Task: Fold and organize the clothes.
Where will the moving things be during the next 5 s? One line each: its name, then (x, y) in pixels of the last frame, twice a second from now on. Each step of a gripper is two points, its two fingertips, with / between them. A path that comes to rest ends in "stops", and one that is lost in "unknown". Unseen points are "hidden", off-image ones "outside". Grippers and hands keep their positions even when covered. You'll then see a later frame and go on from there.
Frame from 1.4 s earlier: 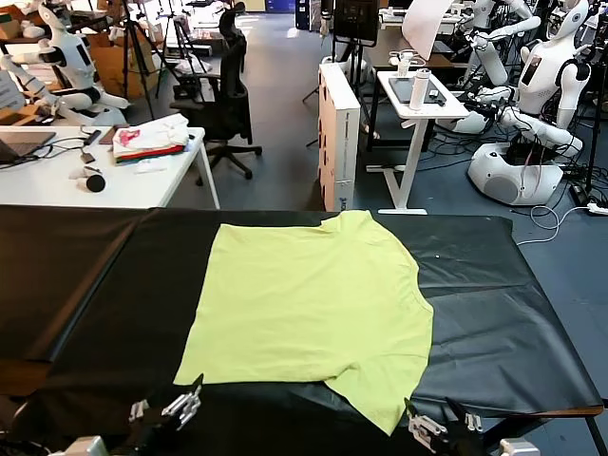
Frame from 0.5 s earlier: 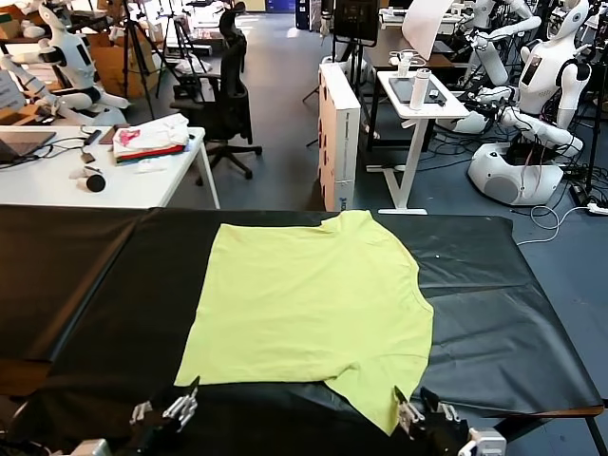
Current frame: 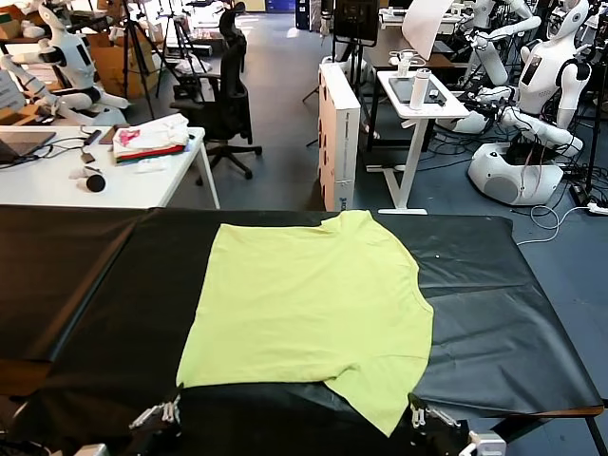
lime green T-shirt: (313, 304) (312, 299) (312, 293) (312, 288) (310, 284) (308, 279) (309, 279) (310, 278) (310, 278) (310, 278) (307, 287)
robot's left gripper: (183, 387)/(187, 386) (173, 393)/(177, 392) (174, 361)/(177, 360) (181, 311)/(185, 310) (181, 297)/(184, 296) (183, 296)/(186, 295) (189, 295)/(192, 294) (175, 303)/(199, 297) (179, 331)/(213, 323) (186, 334)/(208, 328) (183, 332)/(187, 331)
robot's right gripper: (409, 392)/(406, 392) (423, 408)/(419, 408) (407, 346)/(403, 346) (394, 286)/(391, 287) (389, 279)/(387, 279) (391, 274)/(388, 274) (398, 275)/(394, 274) (423, 285)/(388, 289) (436, 317)/(401, 325) (416, 327)/(413, 328) (426, 337)/(423, 338)

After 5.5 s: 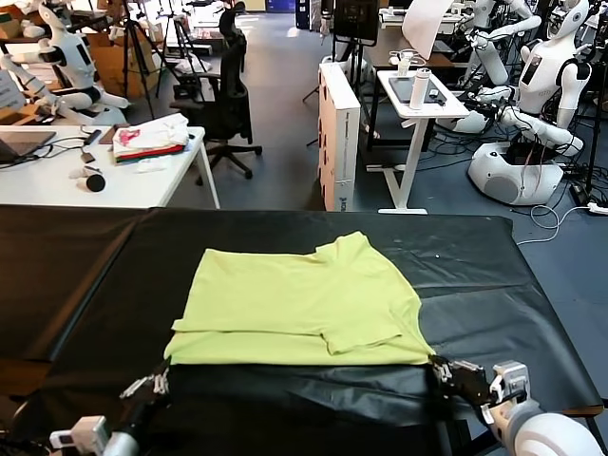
lime green T-shirt: (300, 307) (294, 315) (288, 316) stops
robot's left gripper: (171, 359)/(175, 358) (133, 385)/(165, 379) (113, 345)/(157, 337) (136, 332)/(175, 321) (156, 279)/(187, 271) (160, 268)/(190, 261) (174, 252)/(203, 246) (181, 255)/(210, 248) (199, 251)/(203, 251) (195, 247)/(197, 247) (184, 257)/(187, 256)
robot's right gripper: (424, 359)/(420, 360) (426, 352)/(389, 366) (431, 297)/(395, 305) (432, 286)/(397, 290) (395, 260)/(364, 266) (378, 246)/(348, 251) (378, 249)/(349, 254) (372, 254)/(349, 257) (364, 253)/(362, 253) (367, 242)/(365, 242) (376, 251)/(374, 252)

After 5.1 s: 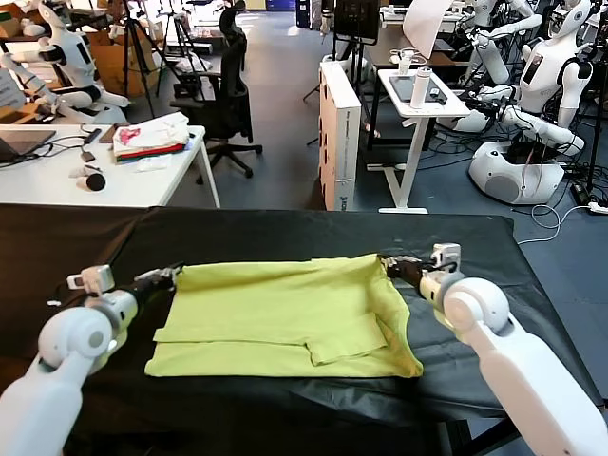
lime green T-shirt: (287, 318) (286, 330) (287, 338) (286, 341) (286, 341) (286, 341) (286, 341) (285, 337) (286, 321) (287, 311) (288, 301)
robot's left gripper: (183, 261)/(186, 260) (177, 282)/(180, 281) (164, 317)/(168, 317) (156, 353)/(163, 352) (122, 347)/(161, 339) (150, 312)/(183, 304) (159, 311)/(191, 302) (176, 304)/(179, 304) (182, 285)/(185, 284) (181, 265)/(188, 263) (166, 278)/(193, 269)
robot's right gripper: (379, 255)/(376, 255) (396, 287)/(393, 288) (398, 325)/(395, 326) (397, 331)/(383, 335) (416, 291)/(382, 298) (405, 295)/(373, 297) (394, 298)/(373, 299) (385, 296)/(382, 296) (388, 274)/(385, 274) (392, 257)/(375, 257) (416, 245)/(384, 256)

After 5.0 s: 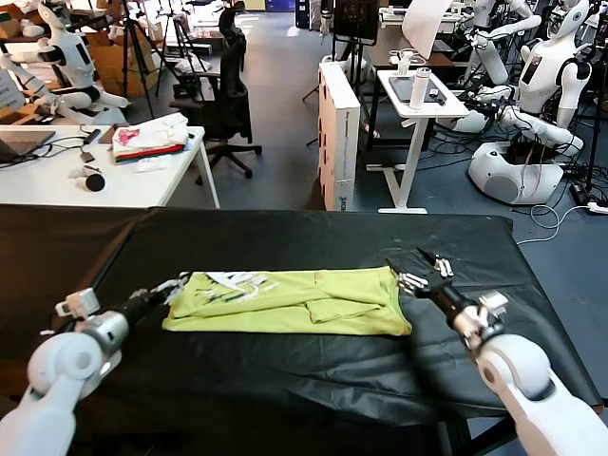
lime green T-shirt: (288, 301) (288, 301) (288, 301) (288, 301) (287, 301) (274, 301) (243, 302) (272, 300) (289, 300) (292, 302) (292, 304)
robot's left gripper: (166, 278)/(193, 269) (173, 298)/(196, 288) (170, 306)/(193, 295) (187, 310)/(209, 299) (187, 309)/(208, 299) (188, 302)/(191, 301) (144, 285)/(149, 285) (227, 288)/(231, 288) (301, 287)/(304, 287) (320, 293)/(324, 292) (328, 305)/(353, 301)
robot's right gripper: (416, 245)/(384, 256) (433, 271)/(398, 287) (431, 276)/(396, 292) (428, 277)/(393, 293) (424, 278)/(389, 293) (423, 279)/(387, 294) (425, 277)/(389, 290) (436, 287)/(399, 299) (436, 303)/(398, 314) (432, 304)/(395, 316) (426, 302)/(389, 314)

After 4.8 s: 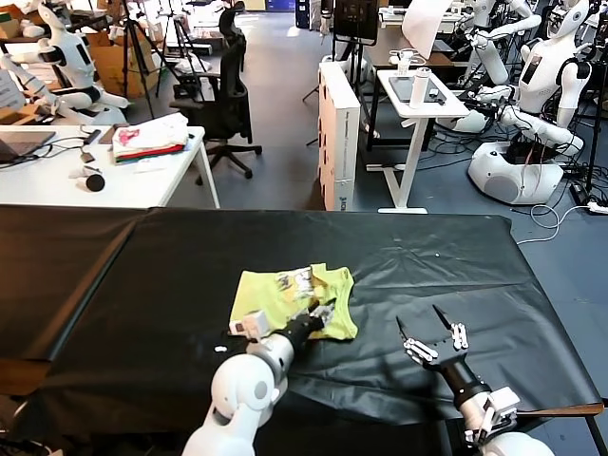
lime green T-shirt: (292, 304) (294, 304) (294, 304) (294, 304) (294, 304) (289, 304) (233, 300) (195, 287) (219, 286) (262, 298) (299, 307)
robot's left gripper: (327, 302)/(337, 300) (332, 307)/(362, 302) (265, 264)/(296, 261) (224, 282)/(254, 280) (235, 297)/(262, 290) (256, 295)/(261, 293) (211, 287)/(217, 287) (134, 255)/(142, 256) (265, 275)/(271, 274) (343, 307)/(369, 306) (337, 274)/(373, 277)
robot's right gripper: (430, 304)/(393, 315) (415, 298)/(379, 313) (400, 306)/(367, 329) (423, 313)/(386, 328) (426, 313)/(389, 328) (425, 314)/(388, 328) (422, 313)/(385, 326) (420, 313)/(383, 324) (425, 318)/(388, 330) (411, 317)/(376, 330) (384, 306)/(352, 314)

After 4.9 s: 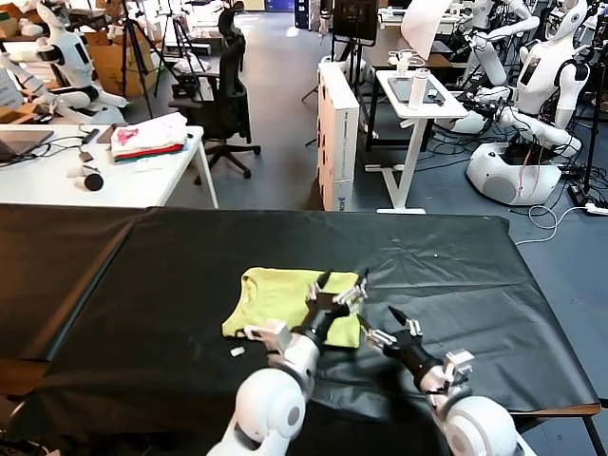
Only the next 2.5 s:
lime green T-shirt: (295, 308) (311, 304) (326, 301) (333, 301) stops
robot's left gripper: (345, 288)/(381, 289) (271, 271)/(306, 282) (215, 266)/(250, 276) (191, 266)/(227, 274) (140, 293)/(181, 295) (111, 347)/(157, 345)
robot's right gripper: (390, 307)/(358, 316) (365, 304)/(337, 308) (374, 296)/(370, 297) (419, 277)/(386, 288) (480, 281)/(437, 288) (482, 352)/(436, 359)

